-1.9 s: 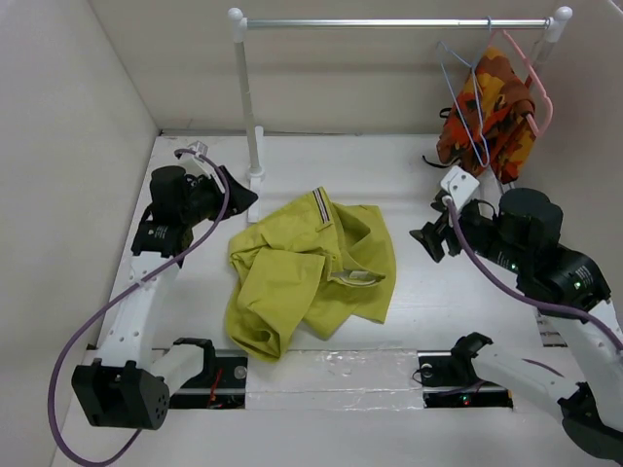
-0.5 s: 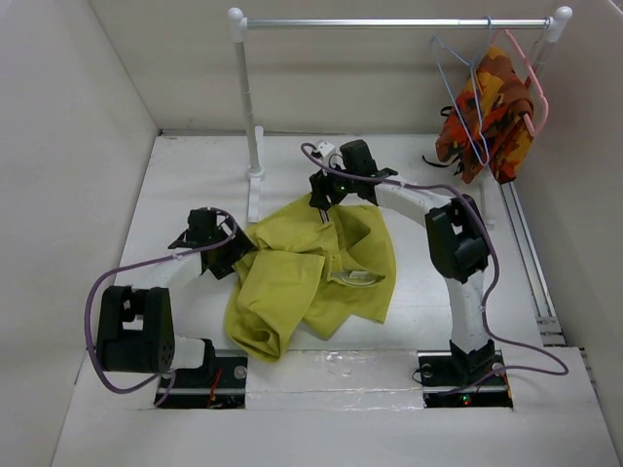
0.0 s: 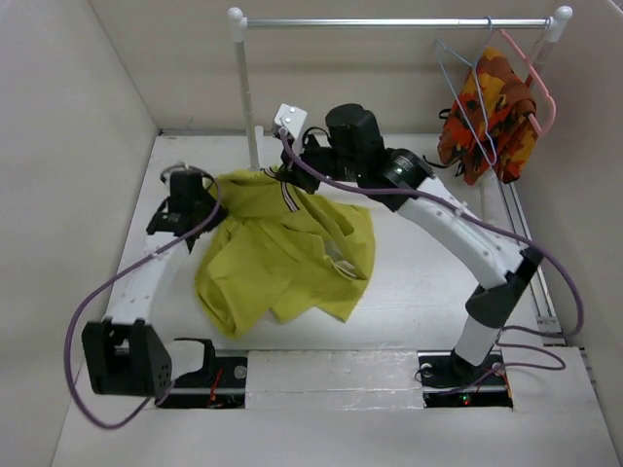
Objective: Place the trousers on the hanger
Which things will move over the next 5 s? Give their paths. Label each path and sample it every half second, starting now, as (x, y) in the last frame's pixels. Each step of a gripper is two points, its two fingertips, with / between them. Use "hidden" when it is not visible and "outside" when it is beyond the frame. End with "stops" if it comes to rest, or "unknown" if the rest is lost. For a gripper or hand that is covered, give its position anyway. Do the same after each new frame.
yellow-green trousers: (282, 247) (226, 182) (306, 245) (302, 253) (302, 253) (302, 255) (306, 261) (310, 267) (313, 270) (313, 270) (348, 263)
robot's left gripper: (221, 214)/(224, 212) (122, 134)/(135, 127) (229, 209)/(262, 199) (198, 264)/(226, 242) (201, 261)/(220, 232) (214, 236)/(216, 233) (201, 201)/(203, 199) (221, 165)/(239, 158) (233, 182)/(268, 174) (259, 236)/(293, 233) (261, 235)/(294, 230)
robot's right gripper: (276, 173)/(276, 173) (365, 156)/(365, 156) (449, 197)/(451, 196) (392, 222)/(392, 222) (348, 308)/(357, 281) (326, 321)/(330, 300) (355, 331)/(355, 331) (377, 340)/(391, 317) (415, 253)/(438, 252) (418, 249)/(438, 254) (477, 246)/(477, 246)

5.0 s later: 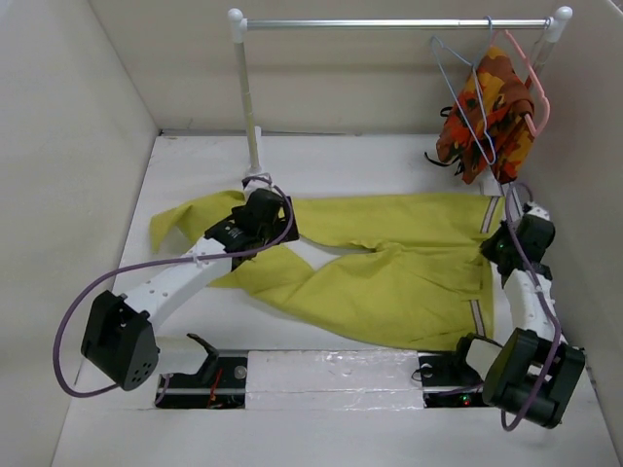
yellow-green trousers: (350, 263) (368, 265) (368, 265) (366, 265) (366, 265) (366, 264) (365, 263) (358, 264) stops
robot's left gripper: (260, 234)/(292, 228) (200, 219)/(225, 197) (210, 257)/(220, 228) (219, 266)/(210, 240) (217, 255)/(204, 232) (199, 234)/(196, 228) (175, 161)/(175, 158) (152, 126)/(152, 123) (182, 221)/(194, 194) (179, 218)/(188, 198) (179, 183)/(180, 181)
robot's right gripper: (484, 244)/(486, 245) (460, 245)/(461, 245) (409, 271)/(410, 270) (378, 293)/(379, 291) (372, 303)/(373, 300) (369, 303)/(370, 300) (368, 277)/(370, 273) (370, 243)/(377, 235) (289, 217)/(298, 204) (277, 212)/(282, 204) (286, 186)/(286, 186)

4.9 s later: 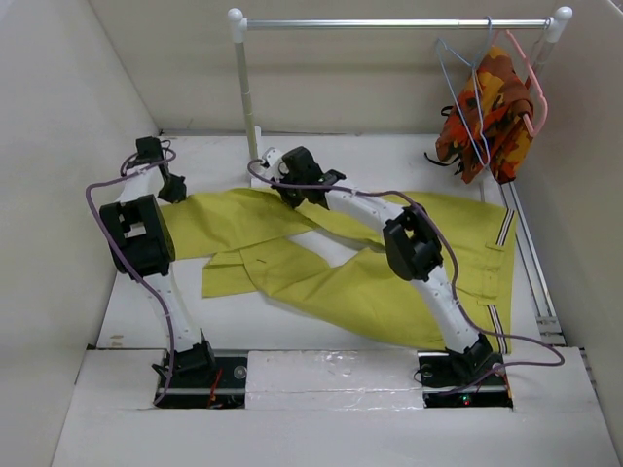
robot's left gripper: (182, 199)/(184, 197) (147, 132)/(148, 129) (194, 189)/(201, 179) (225, 183)/(239, 169) (225, 167)/(227, 165) (142, 166)/(143, 163) (169, 205)/(178, 187) (176, 248)/(177, 245) (183, 205)/(195, 189) (270, 230)/(288, 224) (244, 233)/(263, 225)
robot's right gripper: (284, 198)/(284, 198) (302, 136)/(302, 136) (304, 251)/(304, 251) (317, 249)/(317, 249) (310, 226)/(310, 226) (291, 235)/(291, 235) (327, 225)/(328, 223) (363, 276)/(363, 276) (402, 249)/(420, 242) (475, 256)/(501, 266) (479, 258)/(479, 258)

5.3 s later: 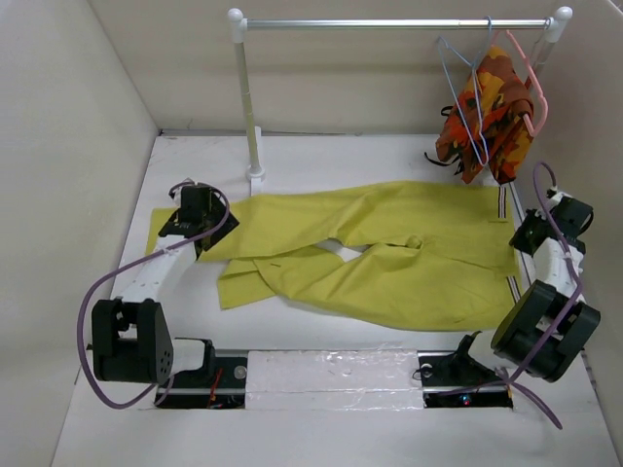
yellow-green trousers: (368, 252) (372, 252) (372, 251) (372, 251) (373, 253) (380, 262) (380, 259) (375, 252) (374, 259) stops
robot's left gripper: (219, 236)/(235, 223) (209, 250)/(222, 235) (186, 251)/(197, 233) (184, 225)/(195, 208) (208, 251)/(216, 243) (220, 223)/(238, 214) (225, 264)/(243, 250) (189, 222)/(204, 207) (209, 195)/(228, 186) (224, 258)/(230, 257) (202, 177)/(214, 172)
robot's right gripper: (515, 241)/(515, 241) (459, 221)/(465, 221) (301, 296)/(310, 280) (273, 287)/(280, 276) (292, 262)/(292, 262) (356, 309)/(356, 309) (346, 303)/(346, 303) (312, 269)/(312, 269) (362, 353)/(362, 339) (319, 308)/(319, 307) (262, 323)/(264, 305)

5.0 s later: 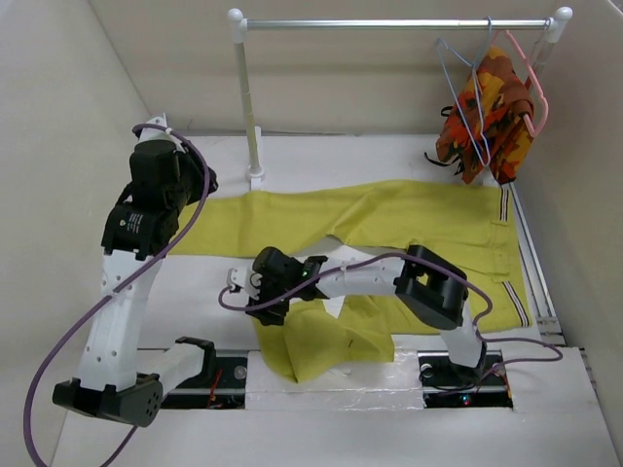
yellow-green trousers: (373, 262) (371, 261) (367, 256) (365, 254) stops
robot's left gripper: (202, 177)/(214, 172) (196, 180)/(213, 173) (179, 182)/(196, 171) (184, 239)/(201, 226) (180, 271)/(189, 261) (185, 269)/(187, 267) (132, 218)/(134, 215) (140, 243)/(142, 240) (165, 219)/(168, 217) (168, 211)/(171, 209) (169, 210)/(171, 208)
robot's right gripper: (264, 324)/(266, 306) (248, 315)/(248, 315) (199, 249)/(202, 232) (290, 229)/(290, 229) (360, 286)/(364, 276) (376, 274)/(385, 262) (394, 280)/(411, 266) (425, 276)/(445, 271) (496, 295)/(511, 308) (511, 317)/(523, 333) (494, 314)/(503, 323)

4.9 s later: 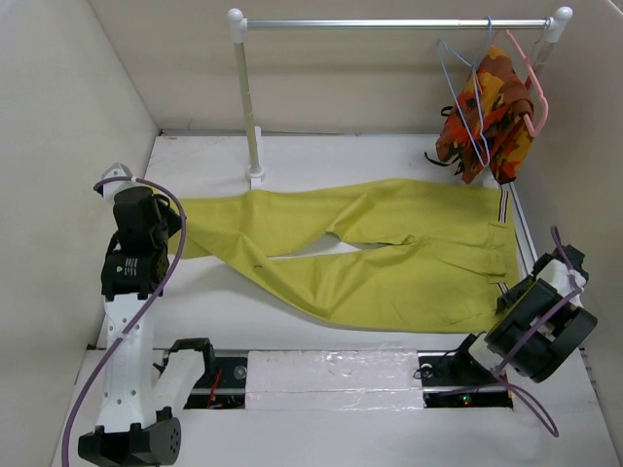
yellow-green trousers: (364, 250) (362, 248) (362, 248) (362, 248) (362, 249) (361, 248) (356, 242) (350, 259) (359, 261) (360, 254) (357, 245)
robot's left gripper: (169, 210)/(171, 208) (165, 215)/(168, 212) (168, 218)/(171, 215) (171, 223)/(174, 221) (170, 226)/(172, 223) (167, 226)/(170, 224) (160, 211)/(163, 209) (135, 224)/(137, 221) (153, 233)/(156, 231) (157, 203)/(159, 201) (162, 199)/(189, 192)
robot's right gripper: (498, 313)/(507, 323) (499, 309)/(507, 317) (535, 294)/(550, 307) (517, 314)/(527, 324) (519, 306)/(529, 316) (521, 309)/(521, 309) (542, 245)/(542, 245) (583, 251)/(583, 251) (550, 240)/(550, 240) (532, 222)/(532, 222) (519, 214)/(533, 220)

